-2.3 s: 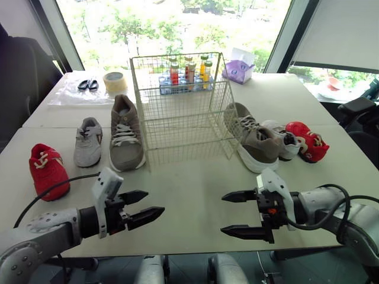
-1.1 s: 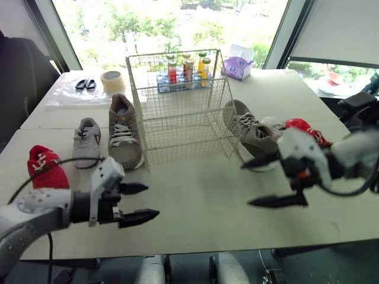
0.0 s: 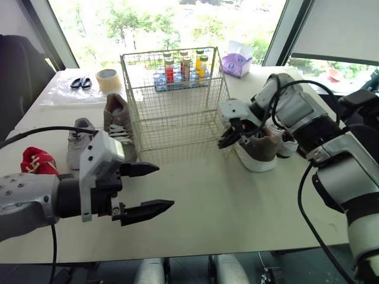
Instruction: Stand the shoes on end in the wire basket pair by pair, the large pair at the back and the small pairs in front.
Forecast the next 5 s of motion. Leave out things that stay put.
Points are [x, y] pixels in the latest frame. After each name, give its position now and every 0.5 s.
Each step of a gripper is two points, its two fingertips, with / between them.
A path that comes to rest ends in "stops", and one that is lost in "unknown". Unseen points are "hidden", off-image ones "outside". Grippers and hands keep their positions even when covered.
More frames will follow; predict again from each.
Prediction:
wire basket: [177, 108] [183, 119] stops
large grey sneaker: [253, 138] [253, 138] [253, 138] [253, 138] [252, 138] [250, 137] [248, 137] [278, 71] [262, 15] [190, 28] [176, 30]
left gripper: [160, 169]/[175, 202] [172, 185]/[184, 222] [175, 188]/[185, 225] [176, 182]/[183, 216] [175, 182]/[184, 213] [173, 185]/[186, 211] [172, 187]/[187, 210] [159, 127]/[171, 142] [133, 44]/[141, 49] [114, 5]/[123, 6] [120, 7]/[128, 10]
right gripper: [218, 144]/[219, 148] [217, 164]/[217, 168] [216, 159]/[218, 185] [239, 120]/[231, 147] [249, 120]/[241, 144] [254, 132]/[251, 153] [259, 143]/[260, 161] [295, 69]/[297, 83] [300, 0]/[300, 10] [256, 8]/[249, 18] [269, 10]/[263, 22]

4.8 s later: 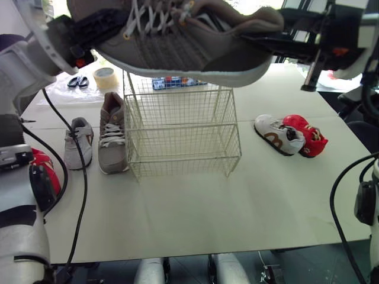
large grey sneaker: [178, 38] [170, 19] [144, 11] [171, 15] [198, 17] [218, 15] [219, 36] [219, 47] [220, 49] [216, 61] [215, 69]
left gripper: [121, 12]/[129, 14] [118, 3]/[126, 5] [118, 0]/[125, 1] [140, 15]/[146, 13] [151, 46]/[161, 46] [154, 80]/[173, 86] [129, 102]/[149, 115] [129, 83]/[149, 98] [128, 86]/[144, 101] [146, 120]/[155, 137] [149, 119]/[160, 134]
right gripper: [249, 21]/[239, 35] [283, 0]/[279, 8] [247, 0]/[243, 1] [227, 0]/[221, 0] [236, 0]/[230, 0] [259, 0]/[253, 0] [233, 23]/[225, 35] [222, 36]/[214, 52] [222, 39]/[214, 55] [223, 51]/[214, 68] [241, 35]/[231, 60]

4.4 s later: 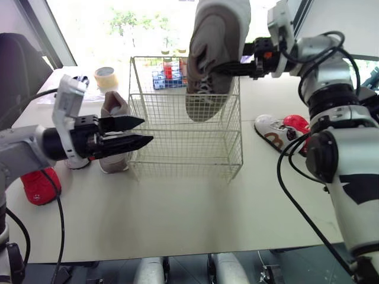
large grey sneaker: [217, 59] [215, 67] [213, 76] [215, 76] [216, 77] [218, 77] [219, 77] [221, 77] [223, 79] stops
large grey sneaker: [115, 133] [115, 133] [115, 133] [116, 132] [116, 132] [109, 115] [90, 74] [86, 40] [147, 35] [170, 33] [168, 37]
left gripper: [145, 121]/[154, 138] [149, 119]/[159, 135] [152, 117]/[164, 131] [138, 115]/[148, 126] [124, 112]/[131, 120] [106, 95]/[108, 101] [80, 55]/[76, 61] [71, 21]/[64, 26] [130, 6]/[133, 7] [152, 0]/[158, 0] [151, 10]/[156, 9]
right gripper: [219, 54]/[211, 70] [237, 38]/[227, 61] [256, 22]/[244, 53] [249, 66]/[243, 99] [243, 109]/[241, 145] [246, 132]/[245, 167] [262, 124]/[255, 154] [275, 117]/[263, 142] [273, 115]/[261, 139] [270, 112]/[259, 136] [268, 112]/[256, 136]

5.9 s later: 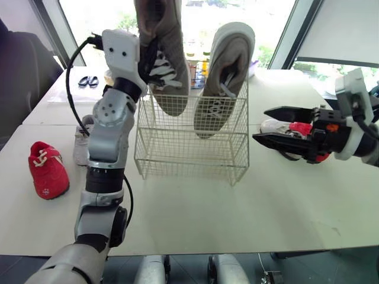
wire basket: [192, 122] [192, 123] [192, 124] [194, 124] [201, 126] [212, 133] [212, 130] [206, 126] [203, 126] stops
large grey sneaker: [224, 80] [224, 80] [224, 80] [224, 80] [227, 81] [235, 83] [235, 82] [230, 80] [226, 80] stops
large grey sneaker: [164, 50] [163, 63] [166, 75] [166, 78] [169, 82] [177, 88] [178, 86] [173, 82] [169, 82] stops
left gripper: [152, 38]/[158, 37] [154, 65]/[160, 65] [153, 88]/[164, 91] [133, 103]/[158, 115] [146, 129]/[169, 143] [166, 146]/[186, 165] [165, 140]/[186, 158] [142, 136]/[161, 153] [129, 130]/[145, 146] [129, 127]/[145, 142] [99, 131]/[119, 144]
right gripper: [264, 112]/[252, 136] [260, 113]/[249, 136] [261, 111]/[249, 133] [265, 111]/[253, 130] [272, 114]/[259, 131] [306, 127]/[286, 137] [318, 135]/[295, 141] [304, 134]/[284, 141] [300, 130]/[281, 138] [296, 129]/[278, 137] [292, 129]/[277, 137]

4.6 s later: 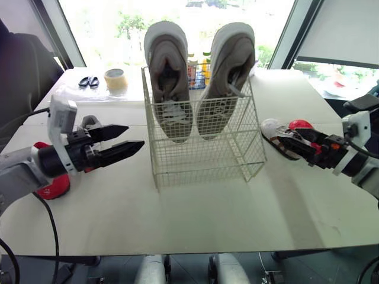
large grey sneaker: [226, 80] [226, 80] [226, 80] [226, 80] [224, 80] [220, 79] [220, 79] [220, 79] [218, 79] [216, 79] [214, 78]
large grey sneaker: [168, 82] [168, 82] [168, 82] [168, 82] [167, 82] [162, 82] [162, 82] [162, 82] [160, 82] [158, 81] [156, 81]
small white shoe: [285, 139] [285, 139] [285, 139] [285, 139] [284, 139] [281, 137] [280, 137] [278, 136] [276, 133] [275, 131] hidden
small red shoe: [310, 140] [310, 140] [310, 140] [310, 140] [309, 140] [306, 138] [305, 136] [304, 135] stops
left gripper: [129, 127]/[145, 141] [92, 131]/[112, 145] [94, 131]/[114, 144] [96, 130]/[116, 144] [111, 132]/[129, 149] [144, 137]/[157, 164] [152, 139]/[164, 167] [151, 137]/[164, 165] [150, 136]/[164, 163] [139, 100]/[150, 120] [111, 9]/[116, 14]
right gripper: [294, 129]/[277, 137] [292, 129]/[277, 137] [293, 130]/[278, 138] [295, 132]/[279, 139] [304, 133]/[286, 140] [324, 135]/[301, 141] [311, 141]/[289, 146] [296, 144]/[273, 149] [286, 135]/[267, 140] [293, 91]/[280, 95] [323, 0]/[317, 0]

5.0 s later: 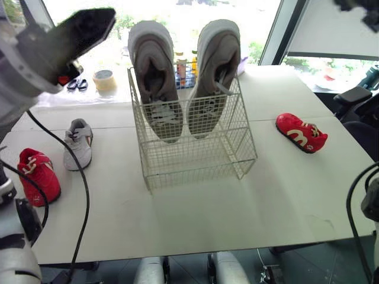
large grey sneaker: [214, 78] [216, 78] [217, 78] [217, 78] [217, 78] [217, 78] [217, 78] [217, 78] [217, 78] [223, 77] [223, 77]
small white shoe: hidden hidden [192, 49] [155, 19] [141, 3] [161, 7] [171, 11] [169, 21] [228, 34] [250, 79] [235, 117]
left gripper: [111, 9]/[116, 14] [134, 22]/[139, 25] [157, 34]/[163, 37] [124, 13]/[131, 14] [112, 0]/[119, 0] [131, 0]/[138, 0] [142, 0]/[148, 2] [150, 16]/[158, 20] [156, 92]/[172, 102] [144, 112]/[158, 131] [145, 111]/[159, 130]
right gripper: [323, 0]/[317, 0] [259, 21]/[251, 39] [195, 41]/[185, 79] [236, 16]/[225, 37] [251, 0]/[241, 9] [228, 0]/[221, 3] [216, 0]/[210, 0] [213, 0]/[207, 0] [255, 0]/[249, 0] [264, 46]/[259, 64] [249, 93]/[245, 108]

